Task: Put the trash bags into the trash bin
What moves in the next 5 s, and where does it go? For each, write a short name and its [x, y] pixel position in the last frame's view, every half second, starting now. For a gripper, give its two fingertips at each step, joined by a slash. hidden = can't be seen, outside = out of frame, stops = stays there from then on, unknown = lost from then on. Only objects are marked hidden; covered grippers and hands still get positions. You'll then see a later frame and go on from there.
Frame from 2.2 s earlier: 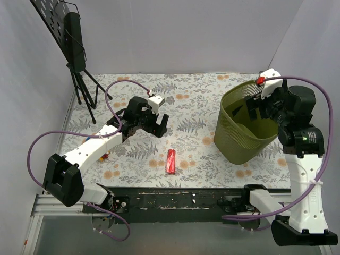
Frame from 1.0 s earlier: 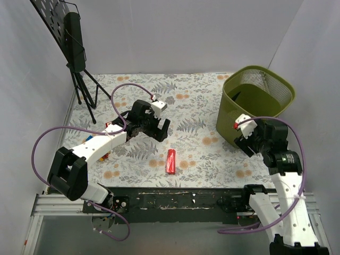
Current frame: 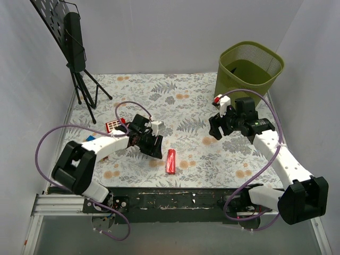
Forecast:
red trash bag: [171, 161] [171, 161] [171, 161] [171, 161] [171, 161] [171, 161] [170, 161] [169, 159] [165, 151] [164, 142] [167, 136]
robot's left gripper: [156, 155]/[162, 158] [181, 156]/[183, 157] [171, 135]/[182, 138] [138, 141]/[153, 141] [133, 140]/[148, 138] [131, 143]/[146, 140] [131, 143]/[145, 140] [138, 151]/[151, 145] [148, 153]/[157, 145] [153, 150]/[160, 143] [153, 150]/[161, 142]
robot's right gripper: [209, 132]/[220, 124] [211, 145]/[221, 137] [197, 150]/[206, 144] [172, 150]/[183, 146] [171, 152]/[175, 141] [171, 153]/[169, 143] [172, 157]/[170, 153] [170, 147]/[170, 147] [177, 135]/[177, 135] [179, 114]/[179, 114] [184, 90]/[184, 90]

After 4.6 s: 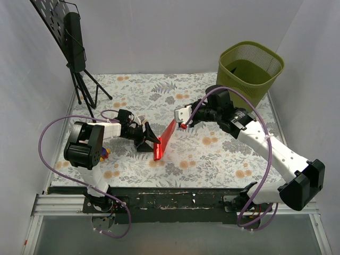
red trash bag: [164, 140] [168, 134] [171, 129] [177, 124] [183, 122] [185, 120] [190, 121] [199, 118] [204, 116] [213, 127] [217, 135]
robot's left gripper: [153, 150]/[160, 143] [153, 149]/[161, 141] [153, 147]/[161, 139] [153, 147]/[161, 139] [155, 146]/[162, 138] [166, 141]/[174, 135] [168, 140]/[175, 134] [168, 140]/[175, 135] [171, 139]/[178, 133] [176, 137]/[183, 132] [183, 133]/[191, 133]
robot's right gripper: [180, 110]/[180, 110] [186, 88]/[186, 88] [194, 84]/[194, 84] [199, 79]/[199, 79] [203, 74]/[203, 74] [207, 71]/[207, 71] [219, 71]/[219, 71] [241, 84]/[241, 84] [237, 58]/[237, 58] [263, 79]/[263, 79] [263, 90]/[263, 90]

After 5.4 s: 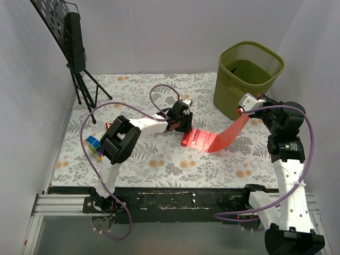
red trash bag: [217, 137] [214, 139] [204, 143] [191, 136] [178, 122] [172, 119] [172, 120] [172, 120] [172, 121] [178, 126] [186, 128]
robot's left gripper: [184, 132]/[189, 132] [186, 129]/[188, 130] [172, 128]/[174, 129] [163, 109]/[165, 111] [158, 84]/[161, 86] [154, 84]/[157, 86] [154, 86]/[157, 88] [154, 85]/[157, 87] [154, 85]/[156, 87] [152, 88]/[154, 90] [130, 112]/[132, 113]
robot's right gripper: [262, 94]/[262, 94] [262, 98]/[262, 98] [236, 124]/[248, 109] [196, 116]/[200, 101] [171, 102]/[175, 87] [158, 95]/[161, 82] [154, 93]/[156, 83] [154, 91]/[155, 87] [155, 89]/[155, 89] [154, 120]/[154, 120] [186, 110]/[186, 110]

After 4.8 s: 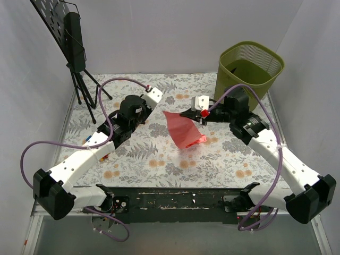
red trash bag: [184, 130] [188, 124] [192, 117] [196, 99] [199, 79] [196, 90] [194, 103] [183, 123] [179, 141] stops
robot's left gripper: [143, 105]/[145, 107] [101, 116]/[103, 117] [111, 100]/[125, 112] [164, 117]/[172, 134] [182, 112]/[190, 127] [198, 112]/[200, 118] [195, 135]/[195, 136] [174, 138]/[175, 139] [160, 146]/[161, 146] [141, 135]/[147, 136] [139, 136]/[145, 137]
robot's right gripper: [179, 114]/[179, 114] [192, 106]/[192, 106] [196, 94]/[196, 94] [202, 58]/[202, 58] [205, 34]/[205, 34] [209, 31]/[209, 31] [229, 26]/[229, 26] [210, 77]/[219, 65] [187, 133]/[187, 120] [172, 165]/[168, 155] [168, 169]/[164, 160]

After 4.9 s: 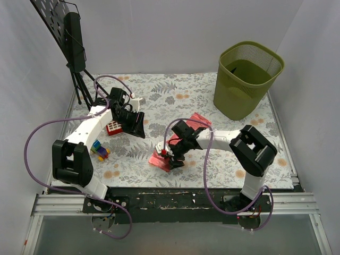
red trash bag: [180, 142] [182, 139] [185, 135] [186, 132] [187, 133] [186, 135] stops
robot's left gripper: [139, 136]/[145, 137] [138, 139]/[144, 140] [140, 124]/[146, 141] [159, 122]/[160, 135] [164, 127]/[164, 129] [165, 122]/[165, 123] [166, 122]/[166, 124] [164, 118]/[165, 120] [165, 117]/[166, 118] [167, 118]/[168, 119] [167, 117]/[169, 120]
robot's right gripper: [169, 169]/[164, 159] [166, 169]/[166, 169] [168, 132]/[168, 132] [170, 129]/[170, 129] [171, 128]/[171, 128] [180, 128]/[180, 114] [170, 129]/[172, 115] [169, 124]/[172, 116] [171, 126]/[174, 118] [172, 126]/[173, 122] [172, 123]/[172, 123]

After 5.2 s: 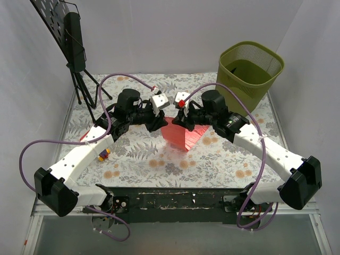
red trash bag: [184, 133] [186, 133] [188, 132] [189, 132] [190, 131] [191, 131] [192, 130] stops
robot's left gripper: [166, 119]/[168, 123] [168, 121]/[169, 122] [173, 116]/[173, 118] [177, 113]/[177, 114] [178, 112]/[178, 113] [181, 109]/[181, 110] [179, 110]/[179, 112] [179, 109]/[179, 110] [180, 108]/[180, 110] [181, 106]/[181, 107] [179, 104]/[179, 106]
robot's right gripper: [172, 121]/[172, 121] [172, 123]/[172, 123] [170, 121]/[170, 121] [174, 118]/[174, 118] [176, 115]/[176, 115] [179, 113]/[179, 113] [179, 110]/[179, 110] [178, 110]/[178, 110] [179, 112]/[179, 112] [180, 107]/[180, 107] [178, 112]/[178, 112]

